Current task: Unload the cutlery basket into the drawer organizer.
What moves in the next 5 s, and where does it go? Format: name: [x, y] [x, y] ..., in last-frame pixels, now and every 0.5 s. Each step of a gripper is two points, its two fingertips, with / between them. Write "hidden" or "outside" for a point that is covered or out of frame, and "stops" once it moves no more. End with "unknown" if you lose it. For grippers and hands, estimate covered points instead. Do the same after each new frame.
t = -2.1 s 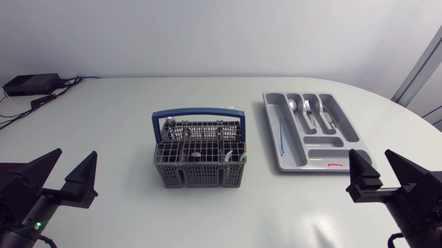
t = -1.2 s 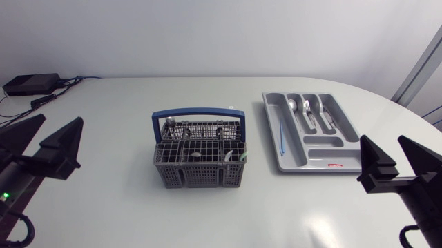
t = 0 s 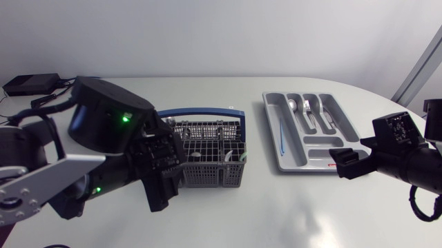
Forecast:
metal teaspoon: [197, 165] hidden hidden hidden hidden hidden hidden [196, 99] [222, 139] [248, 185] [262, 217]
robot's left gripper: [172, 136]/[181, 174] [192, 155]/[193, 174] [195, 153]/[195, 167] [196, 154]/[196, 161] [195, 154]/[196, 155] [195, 146]/[195, 147] [192, 144]/[193, 145] [184, 121]/[184, 122] [226, 91]/[229, 95] [258, 97]/[261, 100] [221, 131]/[226, 148]
robot's right gripper: [327, 153]/[360, 143] [319, 159]/[350, 146] [314, 159]/[345, 144] [312, 165]/[342, 149] [314, 166]/[345, 149] [315, 168]/[346, 151] [319, 170]/[351, 152] [328, 167]/[363, 147] [323, 138]/[360, 114] [293, 129]/[324, 106] [298, 152]/[323, 130]

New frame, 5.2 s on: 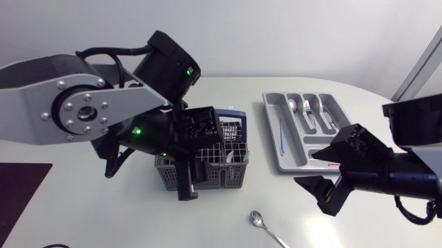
metal teaspoon: [268, 229] [268, 229] [268, 230] [269, 230] [271, 229] [299, 212] [327, 185] [340, 154] [333, 156] [331, 160] [331, 160]
robot's left gripper: [209, 151]/[212, 176] [191, 131]/[198, 163] [181, 131]/[189, 163] [181, 133]/[188, 165] [182, 131]/[190, 163] [182, 130]/[190, 163] [187, 133]/[194, 165] [193, 143]/[200, 174] [204, 145]/[212, 175] [213, 144]/[227, 172] [219, 140]/[235, 163]
robot's right gripper: [293, 182]/[313, 158] [275, 227]/[287, 198] [268, 238]/[277, 217] [269, 238]/[274, 226] [272, 235]/[273, 233] [294, 215]/[294, 214] [328, 187]/[328, 186] [336, 158]/[336, 157] [331, 158]/[331, 157] [337, 158]/[338, 134] [328, 169]/[336, 139]

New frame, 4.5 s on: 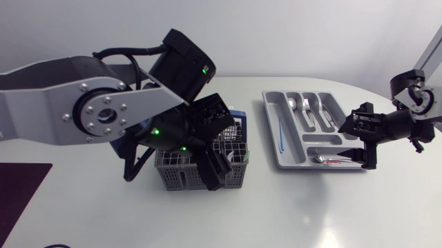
white spoon: [229, 165] hidden hidden hidden hidden [232, 140] [231, 117] [242, 107] [262, 121] [269, 126] [269, 126]
robot's left gripper: [213, 144]/[227, 172] [219, 140]/[235, 163] [220, 148]/[234, 167] [224, 154]/[227, 157] [227, 156]/[227, 157] [227, 131]/[227, 131] [223, 101]/[223, 101] [237, 110]/[237, 110] [250, 106]/[250, 106] [256, 113]/[256, 113] [257, 114]/[257, 114]
robot's right gripper: [337, 158]/[338, 134] [328, 169]/[336, 139] [326, 180]/[334, 149] [328, 181]/[337, 150] [328, 183]/[338, 151] [326, 183]/[338, 151] [315, 161]/[336, 129] [292, 145]/[314, 117] [271, 138]/[289, 116] [260, 136]/[274, 120] [259, 129]/[266, 122]

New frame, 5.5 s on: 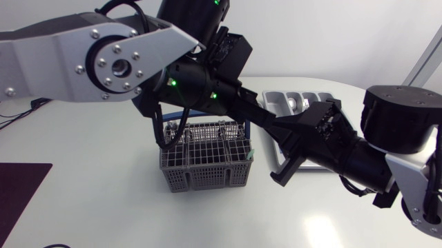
white spoon: [269, 126] [277, 138] [318, 147] [340, 142] [340, 150] [337, 152] [333, 155] stops
robot's left gripper: [256, 116]/[257, 116] [239, 104]/[266, 118] [225, 85]/[258, 102] [243, 130]/[265, 159] [250, 133]/[267, 162] [252, 136]/[269, 164] [250, 139]/[267, 165] [246, 144]/[260, 166] [244, 141]/[253, 154] [243, 154]/[246, 157] [242, 147]/[243, 147]
robot's right gripper: [261, 126]/[263, 123] [262, 137]/[264, 135] [311, 147]/[313, 145] [332, 144]/[333, 142] [337, 148]/[337, 147] [332, 155]/[332, 154] [329, 163]/[327, 150] [336, 164]/[337, 142] [333, 177]/[334, 153] [338, 178]/[339, 154] [337, 182]/[338, 158]

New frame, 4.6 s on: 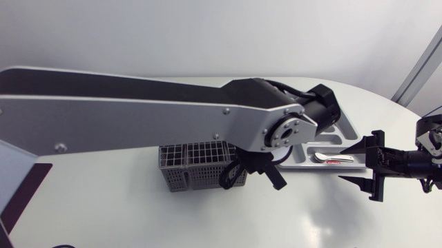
mint green spoon: hidden hidden [247, 128] [251, 114] [267, 118] [277, 123] [278, 126] [285, 130] [297, 137] [309, 143] [331, 143]
robot's left gripper: [244, 154]/[245, 156] [243, 143]/[244, 143] [246, 115]/[246, 115] [239, 105]/[239, 105] [258, 118]/[259, 118] [267, 118]/[267, 118] [268, 120]/[269, 120] [269, 120]/[269, 120] [263, 116]/[272, 118] [228, 81]/[258, 83] [191, 91]/[218, 104]
robot's right gripper: [337, 179]/[339, 155] [337, 182]/[338, 158] [337, 181]/[339, 156] [322, 161]/[332, 135] [292, 146]/[307, 121] [277, 130]/[288, 114] [273, 129]/[280, 120] [272, 127]/[276, 123] [273, 129]/[274, 127] [303, 144]/[304, 142] [325, 146]/[326, 144]

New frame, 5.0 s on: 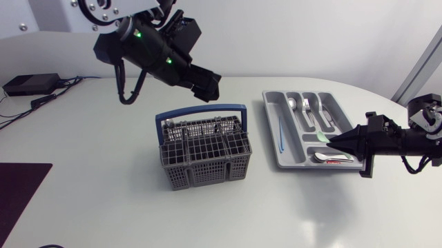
gray cutlery basket with blue handle: [205, 149] [205, 149] [205, 149] [205, 149] [205, 149] [204, 149] [204, 152] [209, 154] [209, 153] [203, 152] [196, 152]
mint green spoon: [331, 143] [333, 153] [332, 160] [333, 160] [333, 160] [333, 160] [333, 160] [333, 160] hidden hidden [333, 160]
robot's left gripper: [191, 91]/[218, 104] [164, 90]/[191, 109] [157, 106]/[182, 128] [156, 151]/[175, 178] [158, 186]/[165, 196] [163, 179]/[167, 185] [154, 157]/[158, 161] [166, 130]/[170, 134] [167, 129]/[171, 132] [180, 110]/[184, 112] [152, 116]/[159, 121]
robot's right gripper: [325, 146]/[326, 144] [328, 157]/[328, 155] [333, 163]/[333, 149] [318, 140]/[321, 117] [264, 118]/[265, 114] [238, 114]/[239, 112] [239, 138]/[240, 136] [238, 143]/[239, 141] [247, 160]/[248, 158] [225, 175]/[226, 173] [252, 138]/[256, 130]

